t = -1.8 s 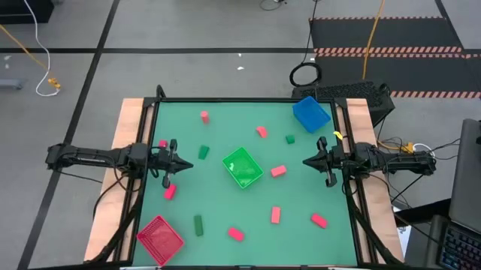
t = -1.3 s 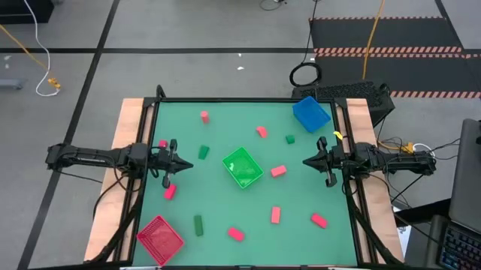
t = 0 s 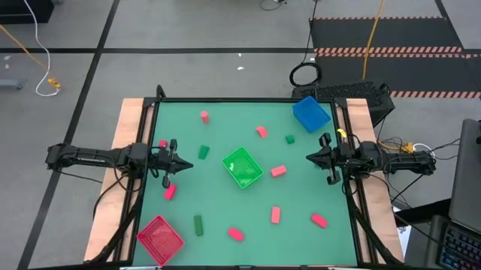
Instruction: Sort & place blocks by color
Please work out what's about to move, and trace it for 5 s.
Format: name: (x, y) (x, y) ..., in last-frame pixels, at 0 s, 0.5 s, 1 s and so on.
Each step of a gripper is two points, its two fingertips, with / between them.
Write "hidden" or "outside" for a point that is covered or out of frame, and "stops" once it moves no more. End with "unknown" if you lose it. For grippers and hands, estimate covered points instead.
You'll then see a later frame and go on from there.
robot's left gripper: (193, 166)/(193, 167) (192, 162)/(192, 162) (190, 160)/(190, 160) (191, 161)/(191, 161) (189, 139)/(189, 151) (192, 135)/(200, 144) (162, 136)/(170, 140) (157, 144)/(165, 147) (159, 141)/(166, 143) stops
robot's right gripper: (306, 158)/(306, 158) (310, 129)/(311, 127) (295, 128)/(300, 122) (277, 140)/(279, 133) (273, 131)/(275, 125) (260, 123)/(263, 117) (258, 117)/(261, 110) stops

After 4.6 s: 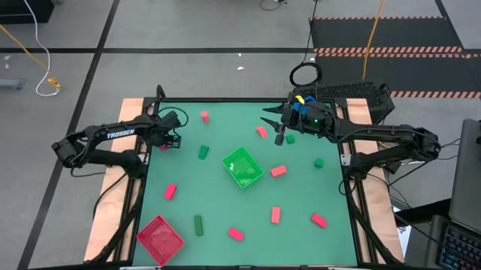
robot's left gripper: (157, 143)/(167, 145) (158, 144)/(168, 145) (159, 144)/(168, 145) (159, 144)/(168, 145) (178, 133)/(187, 135) (198, 116)/(205, 120) (216, 107)/(221, 114) (214, 105)/(217, 113) (215, 110)/(218, 120) stops
robot's right gripper: (261, 117)/(263, 110) (261, 117)/(263, 110) (261, 117)/(263, 110) (261, 117)/(263, 110) (275, 103)/(280, 97) (276, 114)/(282, 107) (286, 131)/(293, 125) (287, 138)/(294, 133) (286, 141)/(294, 137) (285, 143)/(291, 138) (281, 139)/(284, 135)

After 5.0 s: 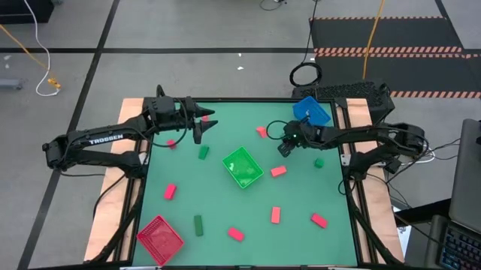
small green cube: hidden (259, 146) (246, 164) (243, 165) stops
salmon pink block: (262, 131) (262, 131) (262, 131) (262, 131) (262, 131) (259, 130) (257, 129) (254, 127) (247, 132) (241, 136) (241, 137)
robot's left gripper: (215, 112)/(218, 122) (214, 111)/(218, 121) (214, 113)/(217, 122) (214, 115)/(218, 124) (214, 115)/(217, 124) (210, 110)/(215, 119) (210, 111)/(215, 119) (211, 110)/(216, 120) (221, 125)/(223, 137) (230, 127)/(233, 139) (234, 128)/(236, 141)
robot's right gripper: (281, 139)/(284, 135) (256, 150)/(258, 145) (244, 168)/(245, 162) (243, 168)/(245, 160) (246, 144)/(252, 134) (258, 132)/(265, 125) (257, 134)/(263, 127) (251, 131)/(254, 126) (241, 141)/(242, 134) stops

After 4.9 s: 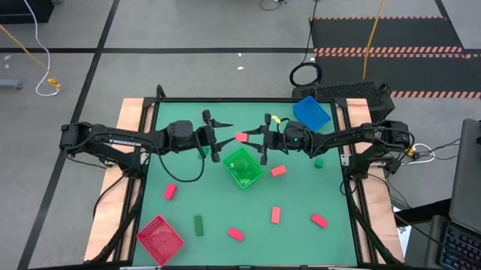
salmon pink block: (241, 137) (240, 137) (240, 138) (240, 138) (240, 139) (240, 138) (240, 138) (228, 151) (213, 167) (184, 200) (160, 230)
robot's left gripper: (234, 127)/(236, 139) (233, 130)/(234, 143) (236, 133)/(237, 146) (238, 132)/(239, 145) (239, 134)/(239, 143) (239, 135)/(239, 144) (238, 136)/(238, 143) (230, 130)/(231, 137) (211, 158)/(212, 165) (182, 201)/(183, 207) (158, 222)/(160, 227)
robot's right gripper: (240, 142)/(241, 135) (240, 141)/(241, 134) (240, 141)/(241, 134) (240, 142)/(241, 135) (240, 142)/(241, 135) (240, 142)/(241, 134) (240, 142)/(242, 128) (240, 142)/(242, 131) (243, 132)/(246, 121) (246, 122)/(252, 111) (247, 120)/(253, 110)

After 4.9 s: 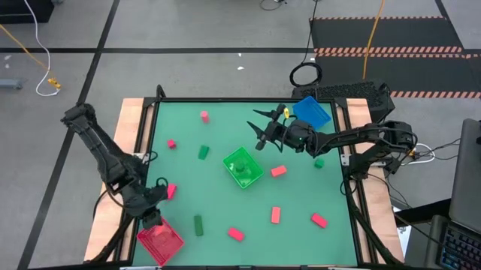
red rectangular block: (170, 191) (170, 191) hidden hidden (168, 190) (201, 171) (231, 141) (244, 138) stops
robot's left gripper: (160, 221)/(161, 225) (156, 221)/(160, 230) (161, 190)/(171, 196) (163, 188)/(172, 194) (165, 188)/(171, 193) (203, 165)/(206, 170) (235, 141)/(236, 147) (244, 135)/(245, 141) (245, 139)/(246, 146) stops
robot's right gripper: (247, 120)/(253, 110) (247, 121)/(253, 110) (247, 120)/(253, 110) (247, 120)/(253, 110) (247, 120)/(253, 110) (249, 118)/(255, 108) (249, 128)/(252, 117) (246, 135)/(247, 124) (243, 137)/(244, 127) (238, 147)/(238, 136) (238, 146)/(238, 139)

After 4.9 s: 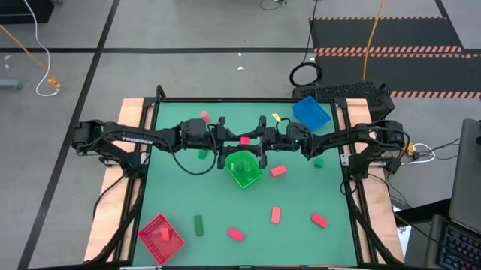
red rectangular block: (245, 141) (245, 138) (256, 117) hidden hidden hidden hidden (307, 116) stops
robot's left gripper: (245, 140)/(245, 147) (239, 129)/(243, 147) (218, 121)/(224, 134) (214, 120)/(220, 131) (207, 118)/(214, 128) (197, 107)/(207, 114) (198, 103)/(208, 109) (197, 104)/(207, 108) (202, 111)/(210, 116) (201, 114)/(210, 119) (202, 115)/(207, 117)
robot's right gripper: (238, 145)/(238, 139) (239, 140)/(239, 133) (249, 118)/(251, 112) (275, 101)/(279, 97) (297, 95)/(302, 92) (300, 99)/(311, 94) (281, 102)/(293, 95) (256, 117)/(267, 106) (254, 121)/(265, 109) stops

